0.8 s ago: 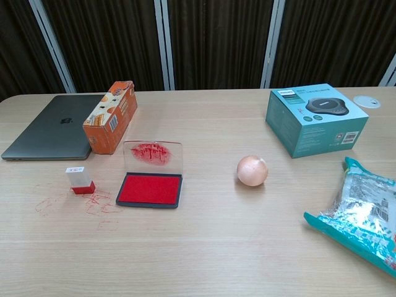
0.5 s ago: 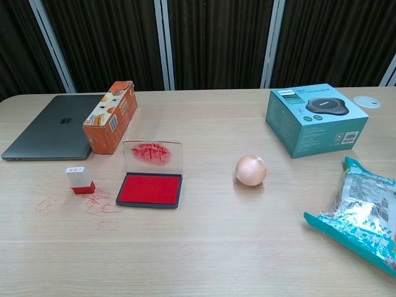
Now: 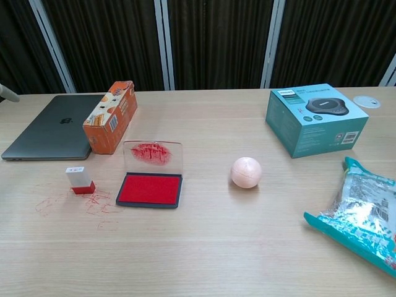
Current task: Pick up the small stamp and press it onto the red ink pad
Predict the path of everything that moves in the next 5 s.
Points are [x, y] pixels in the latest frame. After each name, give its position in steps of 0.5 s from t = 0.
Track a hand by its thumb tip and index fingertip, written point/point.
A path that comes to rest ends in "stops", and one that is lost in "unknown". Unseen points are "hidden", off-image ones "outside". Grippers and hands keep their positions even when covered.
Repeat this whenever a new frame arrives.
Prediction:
small white and red stamp: [80, 181] [80, 181] [80, 181] [80, 181] [80, 181] [83, 180] [98, 169] [136, 171] [138, 177] [139, 181] [139, 181]
grey robot hand: [17, 100]/[14, 69] [48, 166]/[60, 139] [61, 172]/[70, 151] [73, 177]/[79, 162] [77, 178]/[82, 165] [80, 179]/[84, 166] [93, 168]/[96, 155] [134, 170]/[137, 158] [136, 175]/[140, 163] [139, 180]/[142, 168] [139, 181]/[141, 169]

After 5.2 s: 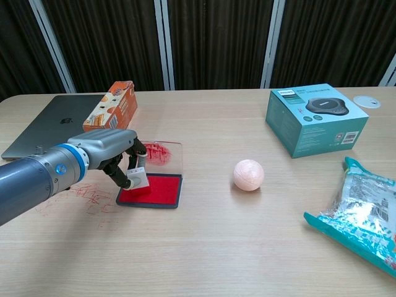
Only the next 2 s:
small white and red stamp: [139, 181] [124, 161] [93, 177] [94, 186] [92, 185]
grey robot hand: [139, 181]/[141, 169] [122, 160]/[125, 147] [91, 175]/[95, 163] [88, 184]/[93, 172] [86, 185]/[98, 171]

